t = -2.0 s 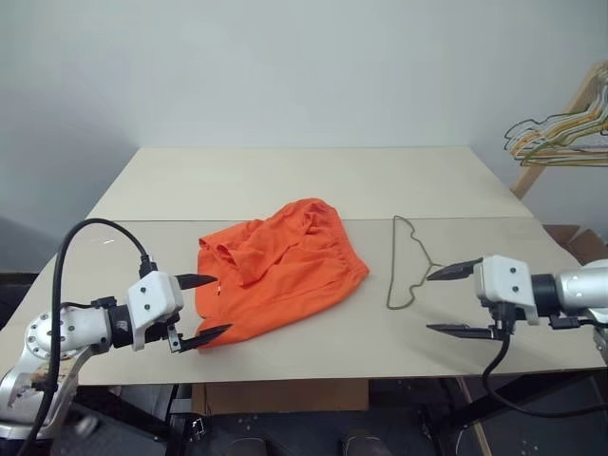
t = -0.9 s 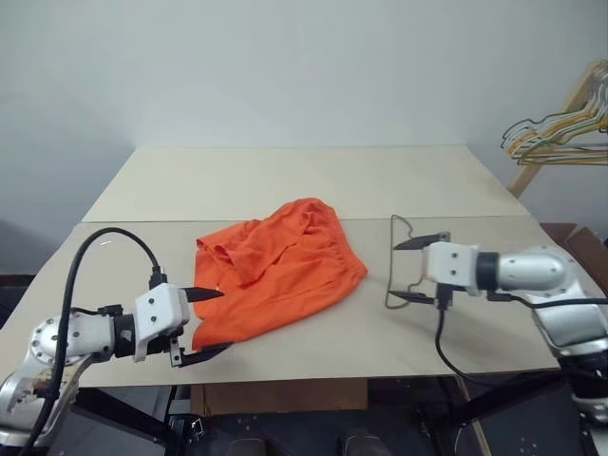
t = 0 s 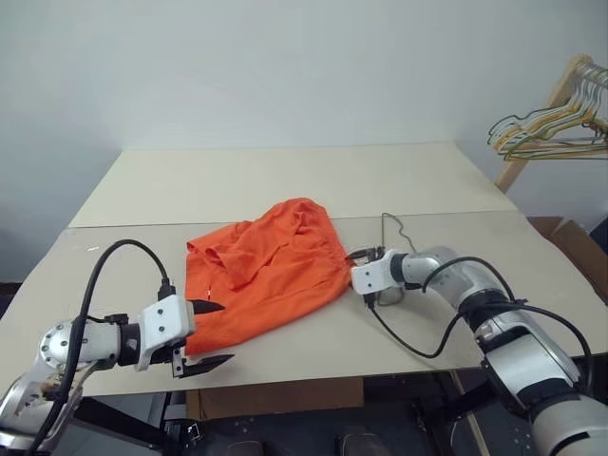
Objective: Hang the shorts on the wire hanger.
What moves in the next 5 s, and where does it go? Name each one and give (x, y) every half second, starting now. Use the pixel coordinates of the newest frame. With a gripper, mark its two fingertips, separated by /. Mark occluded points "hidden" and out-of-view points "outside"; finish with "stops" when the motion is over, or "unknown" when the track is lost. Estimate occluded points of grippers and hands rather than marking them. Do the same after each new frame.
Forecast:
orange shorts: (264, 274) (262, 275) (259, 276) (260, 276) (272, 294) (275, 160) (263, 204) (260, 275) (266, 296) (262, 301) (255, 305)
green wire hanger: (403, 260) (400, 259) (396, 259) (395, 259) (395, 259) (403, 257) (386, 254) (390, 258) (400, 260) (397, 259) (389, 256)
left gripper: (226, 307)/(236, 354) (210, 310)/(217, 353) (213, 314)/(212, 358) (208, 330)/(208, 342) (196, 346)/(196, 351) (166, 114)/(168, 118) (174, 215)/(174, 219) (176, 347)/(176, 352) (185, 367)/(181, 396) (210, 322)/(211, 372) (257, 271)/(262, 326)
right gripper: (345, 257)/(348, 284) (345, 275)/(346, 280) (342, 278)/(343, 283) (344, 281)/(345, 286) (357, 315)/(358, 321) (381, 118)/(381, 123) (347, 193)/(346, 197) (348, 295)/(349, 300) (360, 314)/(367, 340) (375, 280)/(384, 314) (384, 245)/(387, 271)

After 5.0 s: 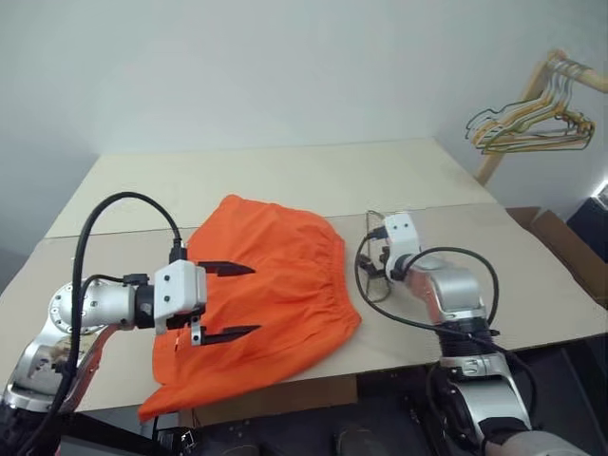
green wire hanger: (389, 256) (378, 255) (379, 256) (396, 259) (421, 270) (424, 271) (427, 269) (427, 269) (421, 245) (414, 216) (394, 179)
left gripper: (257, 271)/(262, 326) (259, 276)/(264, 329) (257, 278)/(263, 332) (256, 279)/(261, 331) (257, 282)/(261, 333) (257, 285)/(262, 336) (257, 289)/(261, 339) (258, 288)/(262, 339) (259, 264)/(271, 307) (259, 233)/(282, 268) (264, 193)/(289, 210)
right gripper: (384, 245)/(387, 271) (365, 256)/(368, 278) (367, 266)/(369, 273) (383, 267)/(385, 273) (410, 280)/(412, 287) (396, 264)/(415, 269) (399, 276)/(418, 278) (405, 280)/(410, 282) (401, 260)/(406, 262) (396, 234)/(401, 236) (382, 214)/(386, 216)

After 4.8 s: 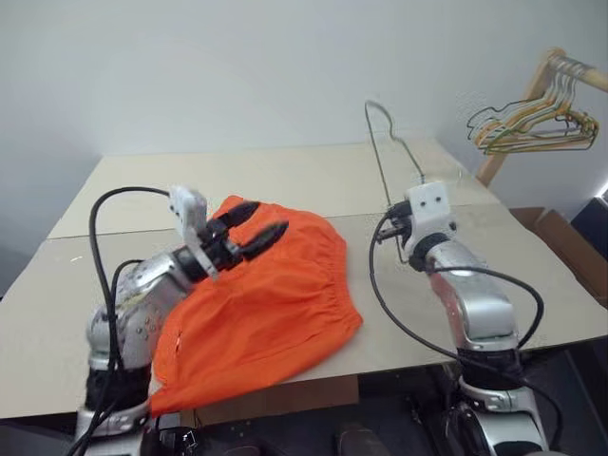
green wire hanger: (408, 182) (374, 173) (341, 164) (310, 157) (286, 158) (281, 157) (301, 146) (321, 135) (369, 203) (403, 272) (409, 295)
left gripper: (260, 202)/(289, 222) (270, 179)/(289, 191) (280, 155)/(290, 160) (275, 137)/(279, 138) (243, 136)/(247, 138) (224, 148)/(229, 153) (247, 181)/(256, 195) (271, 214)/(284, 237) (268, 263)/(280, 298) (267, 289)/(272, 331) (266, 301)/(269, 346)
right gripper: (392, 215)/(397, 217) (366, 213)/(368, 216) (340, 211)/(339, 214) (330, 211)/(321, 221) (336, 238)/(325, 257) (324, 276)/(323, 292) (323, 263)/(322, 273) (322, 250)/(321, 254) (373, 295)/(372, 299) (414, 344)/(414, 348) (423, 358)/(423, 362)

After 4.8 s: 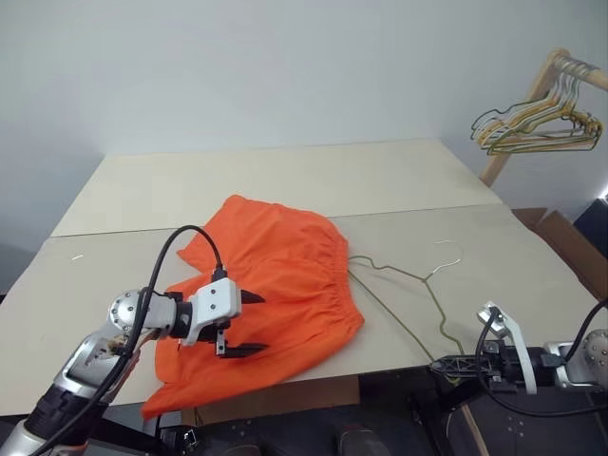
orange shorts: (256, 305) (258, 303) (260, 302) (263, 298) (271, 286) (260, 284) (247, 296) (243, 302) (242, 304) (238, 305) (230, 306)
green wire hanger: (416, 299) (399, 288) (382, 278) (367, 264) (366, 240) (344, 226) (302, 236) (293, 242) (290, 244) (285, 241) (278, 236)
left gripper: (266, 300)/(269, 346) (266, 302)/(270, 347) (265, 304)/(270, 348) (265, 305)/(271, 349) (266, 307)/(273, 351) (268, 197)/(284, 241) (246, 175)/(245, 221) (254, 203)/(252, 237) (253, 226)/(253, 243) (247, 229)/(248, 237) (238, 226)/(239, 234)
right gripper: (429, 364)/(429, 368) (414, 349)/(414, 353) (399, 335)/(398, 338) (384, 318)/(383, 322) (372, 294)/(372, 297) (370, 283)/(370, 287) (353, 279)/(353, 283) (347, 280)/(347, 283) (346, 276)/(345, 281) (354, 278)/(346, 288) (365, 284)/(348, 304)

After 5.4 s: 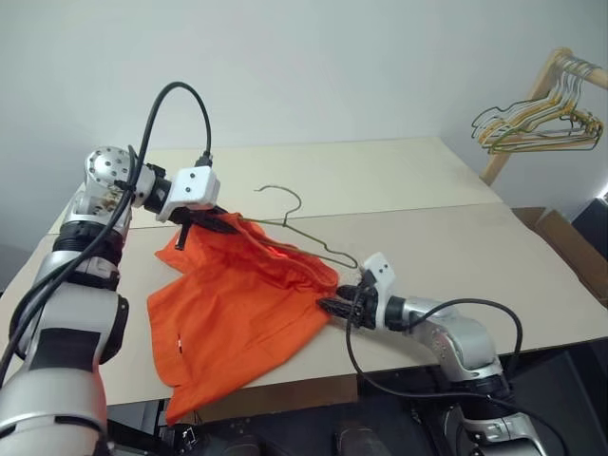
orange shorts: (231, 305) (232, 305) (262, 311) (282, 309) (292, 304) (292, 307) (293, 311) (294, 313) (305, 304) (350, 283) (421, 264)
green wire hanger: (278, 235) (271, 236) (267, 245) (279, 249) (298, 244) (300, 250) (303, 257) (305, 256) (323, 238) (384, 211) (474, 196)
left gripper: (237, 225)/(238, 233) (231, 228)/(232, 236) (226, 237)/(228, 244) (232, 239)/(233, 247) (251, 232)/(252, 238) (254, 237)/(255, 244) (259, 243)/(260, 250) (260, 243)/(261, 251) (255, 214)/(257, 237) (252, 171)/(259, 218) (261, 170)/(274, 215)
right gripper: (334, 290)/(316, 302) (331, 295)/(329, 299) (361, 287)/(360, 291) (371, 257)/(371, 262) (360, 245)/(357, 252) (355, 248)/(348, 263) (348, 257)/(338, 278) (344, 260)/(332, 284) (353, 262)/(350, 267) (403, 239)/(401, 243) (474, 220)/(472, 224)

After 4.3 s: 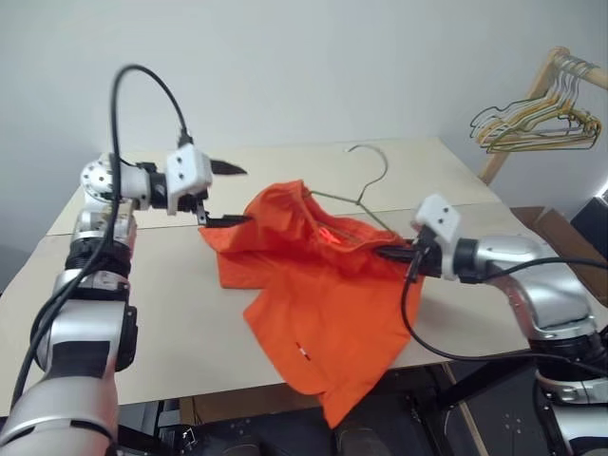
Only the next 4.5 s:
orange shorts: (321, 291) (392, 272) (464, 253) (523, 234) (534, 230) (537, 239) (537, 244) (538, 248) (539, 253) (543, 258)
green wire hanger: (348, 217) (438, 202) (528, 187) (600, 176) hidden hidden hidden hidden hidden hidden
left gripper: (248, 172)/(253, 219) (257, 170)/(268, 216) (266, 169)/(283, 214) (275, 169)/(295, 214) (279, 179)/(298, 223) (281, 185)/(300, 233) (280, 186)/(296, 236) (262, 191)/(281, 239) (245, 196)/(266, 241) (227, 200)/(254, 242)
right gripper: (375, 247)/(372, 251) (446, 228)/(443, 231) (516, 208)/(514, 212) (573, 193)/(571, 197) outside outside outside outside (471, 144)/(521, 133) (447, 159)/(494, 142)

